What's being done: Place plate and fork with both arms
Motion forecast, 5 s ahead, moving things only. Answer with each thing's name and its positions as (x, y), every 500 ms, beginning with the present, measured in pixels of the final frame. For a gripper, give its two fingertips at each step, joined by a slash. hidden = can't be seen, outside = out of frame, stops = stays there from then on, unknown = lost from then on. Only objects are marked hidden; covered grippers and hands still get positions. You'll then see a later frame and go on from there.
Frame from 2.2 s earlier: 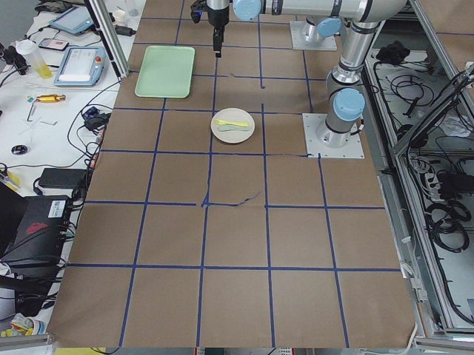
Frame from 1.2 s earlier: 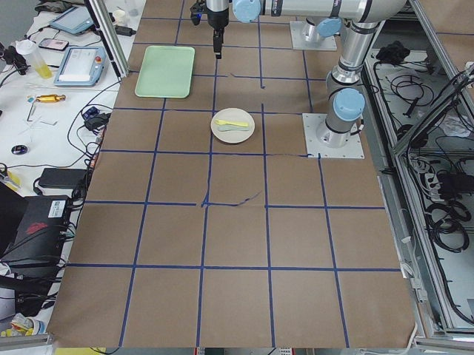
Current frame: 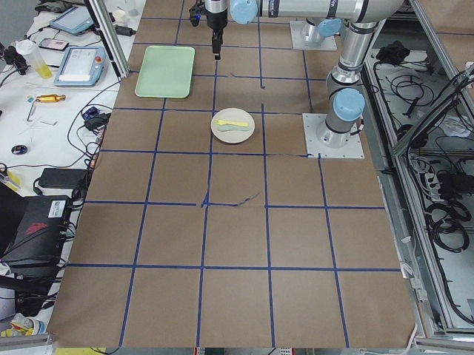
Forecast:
robot's left gripper: (218, 60)/(220, 46) (218, 60)/(220, 46) (218, 61)/(220, 47) (215, 82)/(214, 67) (222, 118)/(218, 101) (232, 136)/(227, 119) (234, 146)/(230, 130) (235, 151)/(233, 136) (237, 151)/(236, 137) (236, 147)/(236, 138) (233, 143)/(233, 142)

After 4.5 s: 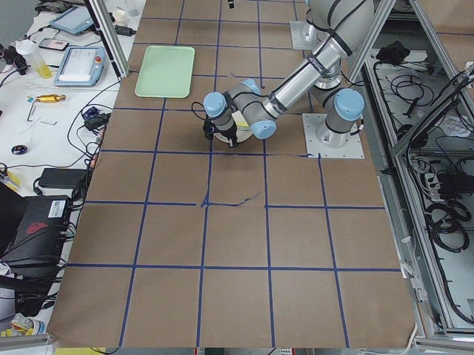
white round plate: (233, 125) (230, 124) (226, 121) (219, 112) (209, 98) (196, 85) (185, 78) (173, 71) (166, 67) stops
yellow plastic fork: (232, 123) (229, 122) (225, 119) (219, 110) (208, 96) (200, 85) hidden hidden hidden hidden hidden
pale green spoon: (233, 128) (231, 127) (227, 124) (220, 115) hidden hidden hidden hidden hidden hidden hidden
robot's left gripper: (236, 147)/(236, 138) (233, 143)/(233, 142) (228, 138)/(227, 137) (223, 129)/(223, 128) (207, 108)/(207, 108) (192, 92)/(192, 91) (174, 85)/(174, 84) (166, 82)/(166, 81) (168, 79)/(168, 78) (170, 82)/(170, 81) (168, 85)/(169, 78)

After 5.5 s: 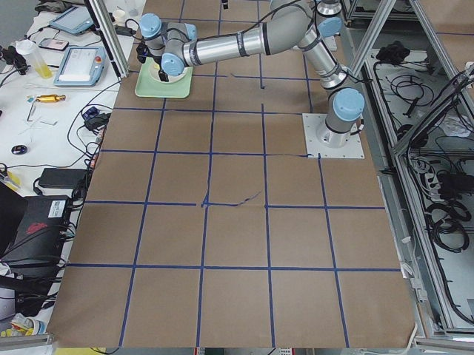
robot's left gripper: (167, 80)/(168, 64) (177, 97)/(180, 82) (187, 104)/(190, 88) (194, 107)/(197, 91) (200, 107)/(202, 91) (201, 107)/(204, 91) (203, 109)/(205, 93) (204, 111)/(206, 95) stops
robot's right gripper: (226, 8)/outside (208, 24)/(208, 14) (192, 38)/(194, 29) (182, 50)/(185, 41) (173, 55)/(176, 50) (169, 59)/(173, 54) (170, 64)/(173, 59) (171, 68)/(175, 64) stops

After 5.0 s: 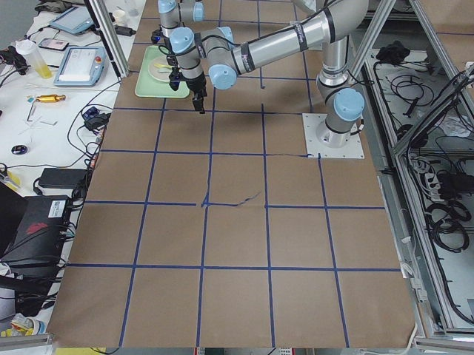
yellow plastic fork: (168, 67) hidden hidden hidden hidden hidden (170, 53) stops
robot's left gripper: (203, 113)/(205, 98) (204, 114)/(206, 98) (204, 114)/(206, 98) (204, 113)/(205, 98) (206, 112)/(208, 96) (207, 112)/(209, 96) (207, 113)/(209, 97) (207, 107)/(208, 92) (210, 102)/(211, 88) (213, 95)/(213, 80) (213, 79)/(213, 64)
robot's right gripper: (174, 69)/(177, 65) (175, 68)/(176, 66) (172, 60)/(173, 58) (177, 49)/(178, 47) (184, 48)/(184, 46) (179, 52)/(180, 50) (176, 54)/(176, 49) (185, 38)/(186, 28) (205, 9)/outside outside (220, 3)/outside

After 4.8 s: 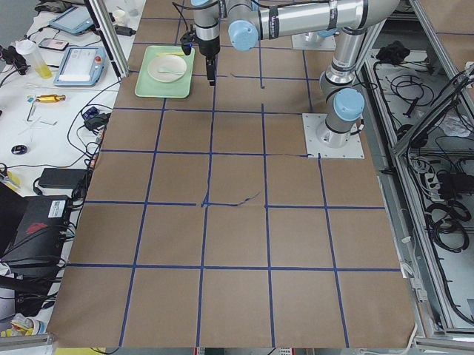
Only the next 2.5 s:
robot's left gripper: (213, 87)/(213, 72) (214, 72)/(215, 57) (215, 67)/(216, 51) (214, 72)/(215, 56) (212, 72)/(213, 57) (216, 69)/(217, 54)

